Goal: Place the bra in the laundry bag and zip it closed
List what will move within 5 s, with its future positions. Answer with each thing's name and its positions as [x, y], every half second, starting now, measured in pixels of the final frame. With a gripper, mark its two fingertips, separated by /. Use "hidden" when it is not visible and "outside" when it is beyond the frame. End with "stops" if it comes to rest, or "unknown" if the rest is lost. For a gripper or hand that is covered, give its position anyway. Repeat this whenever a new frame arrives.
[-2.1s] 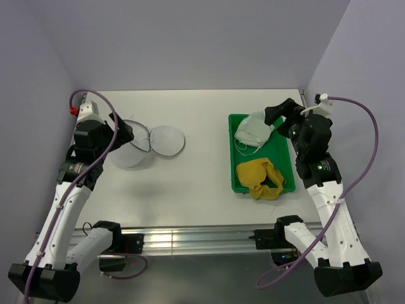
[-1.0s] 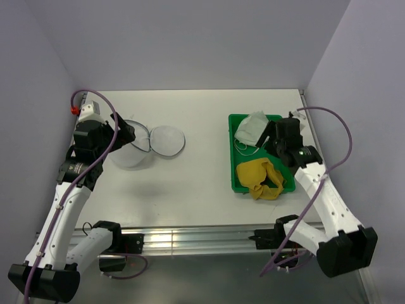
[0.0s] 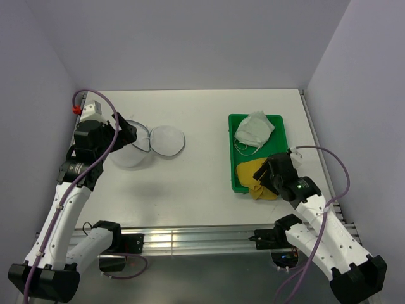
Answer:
yellow bra: [260, 178] [260, 178] [259, 178] [256, 164] [232, 133] [206, 135] [192, 161] [196, 170] stops
robot's left gripper: [114, 137]/[135, 128] [114, 137]/[135, 128] [115, 137]/[135, 128] [115, 137]/[135, 128] [113, 137]/[134, 128] [111, 137]/[132, 127] [111, 137]/[132, 127] [116, 138]/[137, 128] [162, 163]/[181, 159] [184, 178]/[202, 177] [183, 180]/[200, 178]
robot's right gripper: [255, 174]/[267, 183] [257, 172]/[265, 178] [257, 171]/[264, 177] [260, 163]/[260, 163] [243, 105]/[243, 105] [200, 116]/[200, 116] [197, 153]/[197, 153] [196, 169]/[212, 173] [204, 137]/[221, 142] [207, 159]/[222, 166] [209, 154]/[223, 163]

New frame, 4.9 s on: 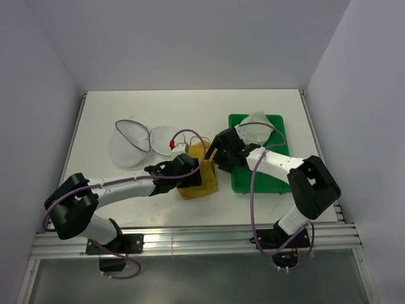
yellow bra: [197, 170] [198, 170] [198, 170] [197, 170] [207, 163] [208, 168] [198, 180] [194, 183] stops
green plastic tray: [261, 153] [269, 152] stops
robot's left gripper: [183, 180]/[201, 179] [182, 180]/[200, 178] [183, 177]/[200, 176] [181, 177]/[198, 175] [180, 178]/[197, 177] [186, 154]/[202, 150] [191, 173]/[207, 172] [184, 175]/[201, 175] [180, 163]/[197, 162] [177, 181]/[193, 182] [177, 181]/[192, 183]
robot's right gripper: [205, 157]/[219, 166] [219, 150]/[233, 160] [211, 153]/[224, 163] [209, 154]/[213, 158] [220, 145]/[220, 145] [228, 149]/[228, 149] [220, 164]/[227, 167] [217, 156]/[231, 161] [211, 151]/[224, 154] [206, 155]/[218, 157] [206, 158]/[215, 159]

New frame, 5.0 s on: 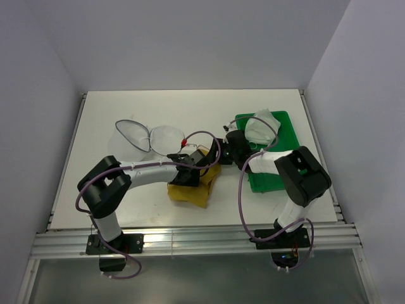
yellow bra: [195, 181] [195, 181] [205, 164] [205, 168] [208, 167] [213, 167] [212, 169] [209, 173] [205, 178] [203, 181] [201, 184]
robot's left gripper: [177, 181]/[192, 183] [178, 181]/[193, 182] [190, 166]/[204, 167] [191, 158]/[205, 158] [174, 160]/[188, 158] [178, 192]/[180, 191] [192, 184]/[192, 184] [192, 183]/[193, 183] [192, 181]/[193, 181] [175, 176]/[180, 176] [188, 177]/[192, 177]
robot's right gripper: [206, 158]/[215, 159] [210, 160]/[210, 160] [219, 145]/[219, 145] [227, 155]/[227, 155] [232, 152]/[232, 152] [234, 152]/[234, 152] [230, 154]/[230, 154] [218, 162]/[218, 162] [193, 171]/[203, 168] [193, 169]/[205, 168] [211, 167]/[226, 168]

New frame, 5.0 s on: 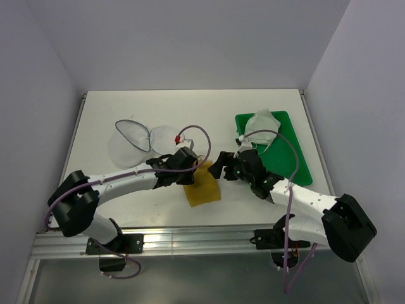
yellow bra: [201, 184] [205, 183] [206, 181] [206, 178] [204, 173] [203, 168] [196, 153] [196, 159] [197, 173] [186, 178] [179, 171]
white mesh laundry bag: [144, 144] [144, 144] [144, 144] [144, 144] [144, 144] [145, 144] [160, 149] [173, 171] [178, 181] [182, 184] [183, 182]
robot's left gripper: [190, 179]/[193, 179] [196, 181]/[200, 181] [197, 180]/[200, 180] [184, 164]/[196, 164] [116, 133]/[129, 128] [116, 136]/[125, 133] [143, 139]/[143, 139] [156, 152]/[156, 152] [162, 159]/[162, 159] [170, 159]/[170, 159] [171, 171]/[171, 171]
robot's right gripper: [209, 168]/[224, 169] [203, 174]/[217, 174] [205, 177]/[210, 177] [209, 176]/[209, 176] [209, 172]/[209, 172] [209, 168]/[209, 168] [199, 147]/[200, 147] [201, 158]/[201, 158] [200, 174]/[200, 174] [188, 176]/[188, 176] [179, 164]/[179, 164]

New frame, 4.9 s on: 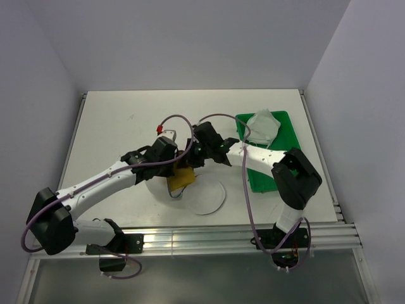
yellow bra: [179, 171] [176, 167] [175, 165] [170, 166] [160, 169] [159, 170] [161, 172] [159, 171] [163, 166] [181, 151] [185, 160]
white mesh laundry bag: [184, 183] [181, 172] [179, 168] [175, 170] [170, 172] [170, 173] [171, 175] [170, 174] [169, 163] [183, 143] [182, 158]
robot's left gripper: [171, 170]/[171, 170] [180, 168]/[180, 168] [177, 167]/[177, 167] [166, 165]/[166, 165] [149, 172]/[149, 172] [147, 178]/[147, 178] [149, 179]/[149, 179] [149, 180]/[149, 180] [148, 171]/[148, 171] [158, 152]/[158, 152] [170, 146]/[170, 146]
robot's right gripper: [179, 166]/[179, 166] [175, 159]/[175, 159] [171, 159]/[181, 162] [169, 154]/[183, 159] [183, 159]/[197, 165] [185, 181]/[196, 188] [180, 177]/[190, 187] [185, 170]/[190, 177] [192, 154]/[192, 154] [204, 137]/[204, 137] [208, 157]/[208, 157]

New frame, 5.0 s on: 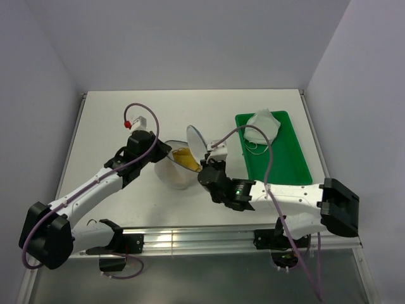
yellow bra: [185, 161] [186, 162] [184, 164] hidden hidden [187, 172] [185, 173] [185, 173] [185, 174] [185, 173] hidden
white mesh laundry bag: [182, 160] [187, 158] [185, 162] [188, 165] [188, 165] [185, 168] [183, 170] [183, 170] [183, 170] [186, 170] [194, 169]
robot's left gripper: [170, 148]/[170, 148] [171, 161]/[171, 161] [175, 159]/[175, 159] [176, 159]/[176, 159] [176, 160]/[176, 160] [170, 164]/[170, 164] [167, 170]/[167, 170] [167, 171]/[167, 171] [167, 170]/[167, 170] [167, 171]/[167, 171] [159, 143]/[172, 139]
robot's right gripper: [208, 157]/[208, 157] [209, 151]/[209, 151] [200, 166]/[200, 166] [198, 169]/[204, 167] [178, 170]/[187, 165] [196, 155]/[212, 153] [206, 168]/[219, 171] [201, 160]/[211, 167] [197, 158]/[205, 166] [199, 162]/[199, 162] [207, 157]/[207, 157]

